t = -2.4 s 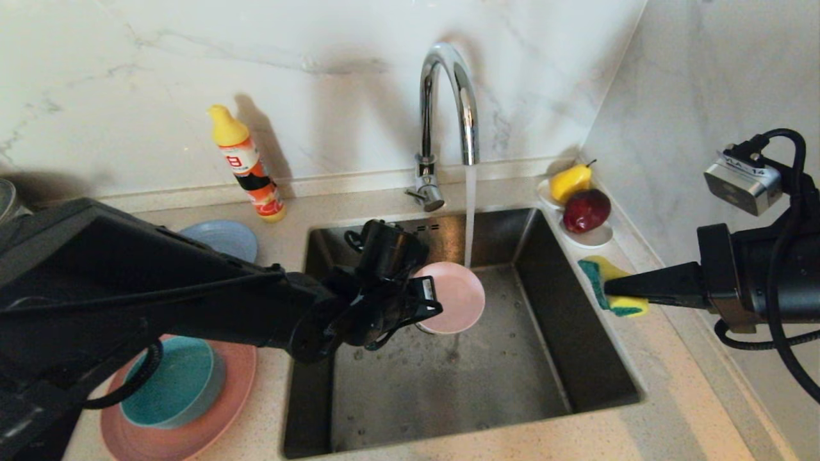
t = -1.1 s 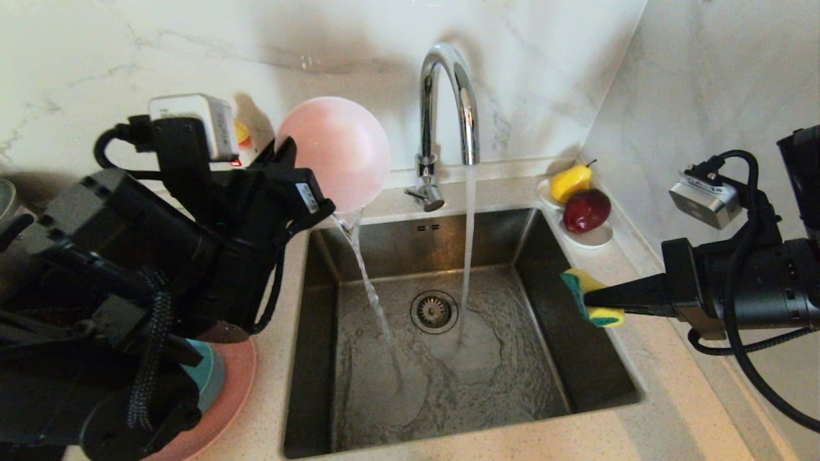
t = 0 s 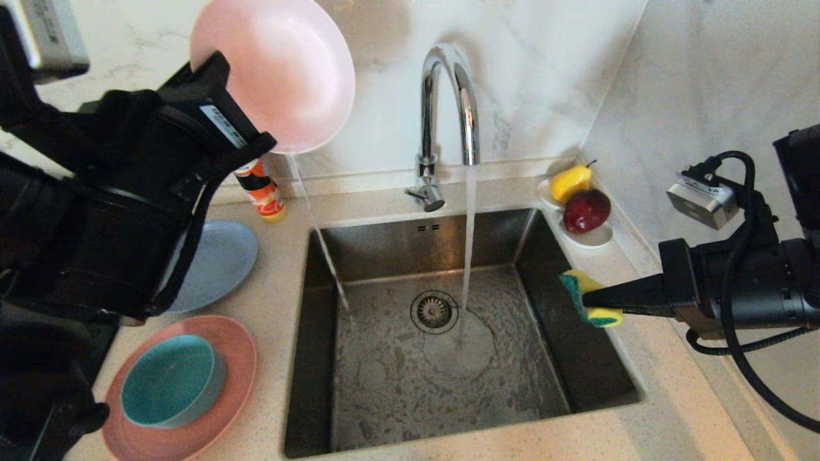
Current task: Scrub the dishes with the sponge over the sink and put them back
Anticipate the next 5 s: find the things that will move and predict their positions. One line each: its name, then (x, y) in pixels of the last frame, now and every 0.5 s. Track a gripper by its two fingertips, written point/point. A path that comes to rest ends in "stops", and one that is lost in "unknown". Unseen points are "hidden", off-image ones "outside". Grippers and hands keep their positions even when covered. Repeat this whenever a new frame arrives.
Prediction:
pink bowl: (272, 69) (332, 188) (223, 188) (121, 209) (63, 238) (56, 256) (63, 264) (70, 269) stops
yellow and green sponge: (592, 298) (608, 305) (612, 325) (607, 333) (600, 333) (596, 334) (593, 337) (592, 338) (593, 338) (593, 344) (594, 347)
robot's left gripper: (219, 67)/(221, 67) (294, 183)/(295, 182) (187, 193)/(188, 192) (44, 217)/(45, 216) (18, 267)/(19, 266) (19, 283)/(19, 282) (29, 290)/(30, 289) (26, 301)/(44, 281) (5, 271)/(33, 241) (46, 331)/(47, 331) (55, 427)/(101, 402)
robot's right gripper: (590, 299)/(591, 300) (606, 305)/(607, 306) (612, 327)/(613, 328) (605, 338)/(606, 339) (598, 335)/(599, 335) (593, 340)/(594, 340) (590, 342)/(590, 342) (589, 341)/(590, 341) (591, 340)/(592, 340) (591, 347)/(592, 347) (592, 350)/(593, 351)

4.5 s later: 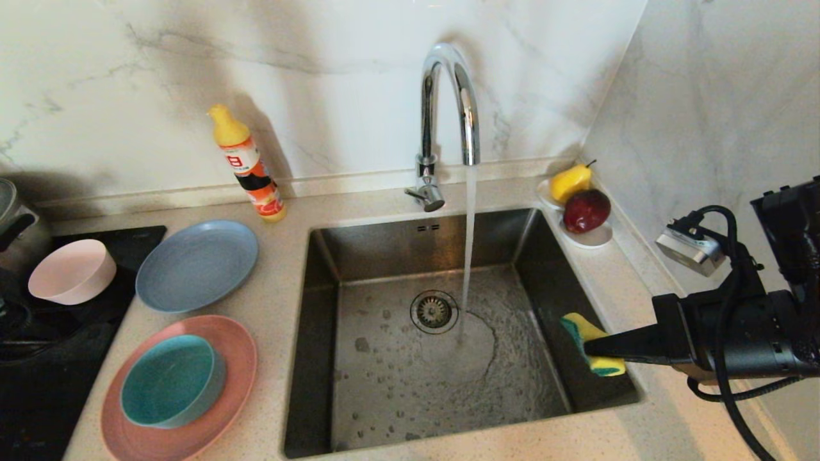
teal bowl: (173, 382) (173, 382) (173, 382) (173, 382) (173, 382) (176, 380) (176, 379) (174, 380) (164, 380) (148, 380) (145, 380)
pink plate: (179, 389) (179, 389) (179, 389) (179, 389) (180, 389) (181, 389) (182, 388) (180, 388) (170, 388) (155, 389) (152, 389)
robot's left gripper: (50, 338)/(51, 338) (55, 430)/(104, 403) (69, 456)/(140, 417) (91, 453)/(164, 410) (103, 440)/(175, 396) (96, 406)/(167, 363) (127, 385)/(192, 349) (133, 385)/(197, 350) (112, 383)/(182, 349) (90, 386)/(162, 351) (99, 395)/(169, 359)

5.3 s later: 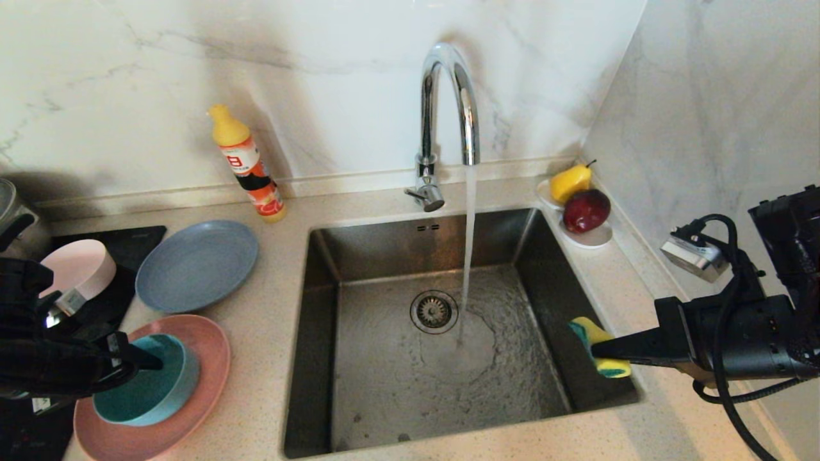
teal bowl: (146, 380) (158, 354) (175, 332) (205, 300) (249, 272) (381, 278) (432, 280) (448, 280) (464, 280) (427, 274) (389, 236)
yellow and green sponge: (600, 347) (596, 344) (592, 336) (593, 336) (595, 336) (603, 329) (607, 327) (609, 327) (610, 327) (606, 334) (599, 341)
robot's left gripper: (112, 388)/(157, 364) (131, 373)/(133, 372) (118, 358)/(119, 357) (102, 298)/(104, 297) (228, 284)/(230, 283) (353, 288)/(354, 288) (399, 288)/(400, 287) (417, 285)/(418, 285) (430, 286)/(431, 286) (397, 286)/(398, 285) (352, 250)/(354, 250)
robot's right gripper: (599, 350)/(599, 350) (595, 348)/(596, 348) (587, 345)/(588, 345) (587, 341)/(588, 342) (594, 339)/(595, 339) (601, 331)/(601, 332) (605, 330)/(606, 331) (609, 330)/(609, 330) (608, 330)/(609, 331) (606, 334)/(607, 334) (597, 345)/(597, 346)

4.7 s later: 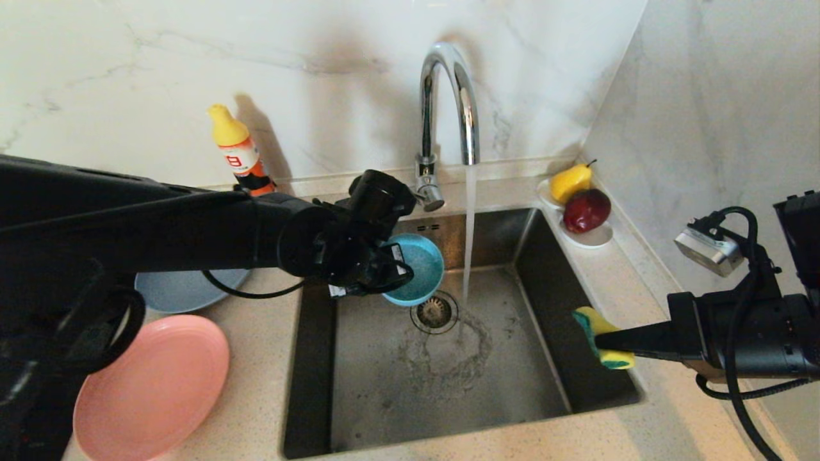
teal bowl: (407, 270) (379, 220) (355, 156) (332, 110) (351, 177) (374, 284) (397, 279) (417, 277) (428, 282) (432, 284) (434, 286)
yellow and green sponge: (603, 338) (597, 342) (593, 346) (592, 347) (592, 341) (569, 330) (510, 335) (463, 332) (448, 319) (447, 307) (448, 296)
robot's left gripper: (375, 276)/(376, 276) (346, 229)/(348, 229) (317, 151)/(319, 150) (283, 83)/(284, 83) (316, 162)/(318, 162) (342, 273)/(344, 274) (357, 269)/(359, 269) (377, 263)/(379, 263) (387, 265)/(389, 265) (391, 269)/(393, 269) (392, 275)/(394, 275)
robot's right gripper: (602, 340)/(603, 341) (596, 346)/(596, 346) (592, 348)/(592, 349) (590, 351)/(591, 352) (591, 345)/(592, 345) (569, 330)/(570, 330) (501, 342)/(501, 343) (459, 335)/(460, 336) (442, 315)/(443, 316) (450, 286)/(451, 286) (450, 269)/(450, 270)

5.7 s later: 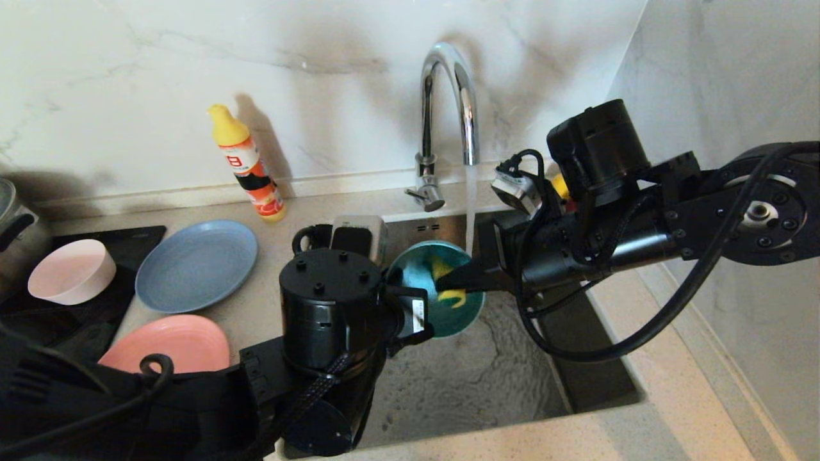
teal bowl: (436, 288) (434, 286) (432, 284) (429, 276) (429, 274) (433, 277) (428, 277) (418, 286) (434, 287) (442, 277) (446, 277)
yellow and green sponge: (448, 282) (456, 278) (463, 274) (440, 303) (435, 314) (463, 280) (493, 250) (557, 233) (604, 246) (625, 246) (627, 246)
robot's left gripper: (392, 272)/(394, 272) (389, 271)/(390, 272) (388, 267)/(390, 268) (390, 260)/(392, 260) (391, 259)/(393, 259) (391, 260)/(393, 261) (385, 260)/(387, 260) (377, 274)/(379, 274) (400, 290)/(401, 290) (408, 279)/(409, 279) (416, 275)/(417, 275)
robot's right gripper: (445, 283)/(446, 283) (471, 261)/(471, 261) (479, 263)/(480, 264) (438, 305)/(439, 305) (418, 329)/(419, 329) (464, 281)/(465, 282) (502, 240)/(502, 241) (556, 233)/(557, 234) (606, 251)/(606, 251) (627, 243)/(628, 244) (625, 243)/(626, 244)

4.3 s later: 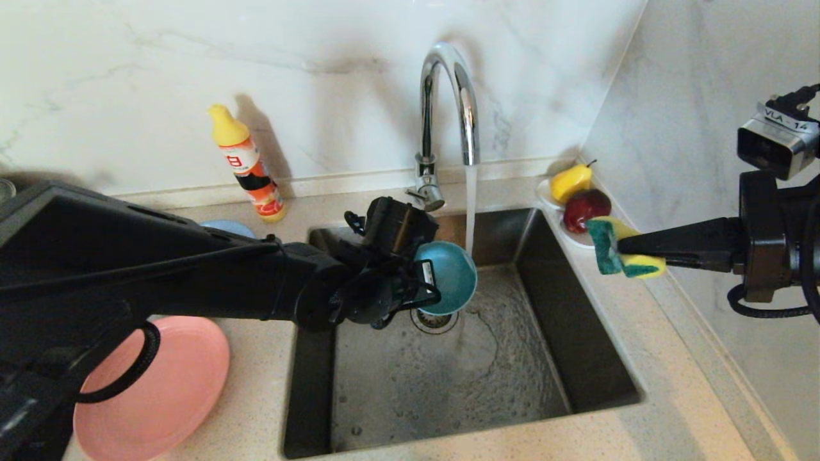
teal bowl: (439, 278) (446, 276) (447, 279) (424, 256) (400, 232) (375, 188) (350, 129) (345, 130) (366, 201) (298, 237) (146, 257)
yellow and green sponge: (624, 247) (628, 245) (625, 247) (619, 262) (612, 276) (607, 284) (602, 287) (600, 291) (601, 294) (603, 302) (603, 310)
robot's left gripper: (406, 279)/(408, 279) (414, 276)/(416, 276) (415, 281)/(416, 281) (395, 293)/(396, 292) (368, 255)/(370, 255) (336, 176)/(338, 175) (313, 121)/(315, 121) (298, 101)/(300, 100) (331, 178)/(333, 178) (260, 241)/(262, 241) (82, 281)/(85, 280)
robot's right gripper: (623, 246)/(624, 247) (626, 243)/(626, 244) (624, 245)/(625, 246) (622, 254)/(623, 255) (612, 278)/(613, 279) (600, 280)/(600, 281) (598, 292)/(599, 293) (597, 289)/(598, 290) (599, 293)/(600, 294) (603, 301)/(603, 302) (601, 311)/(602, 312)

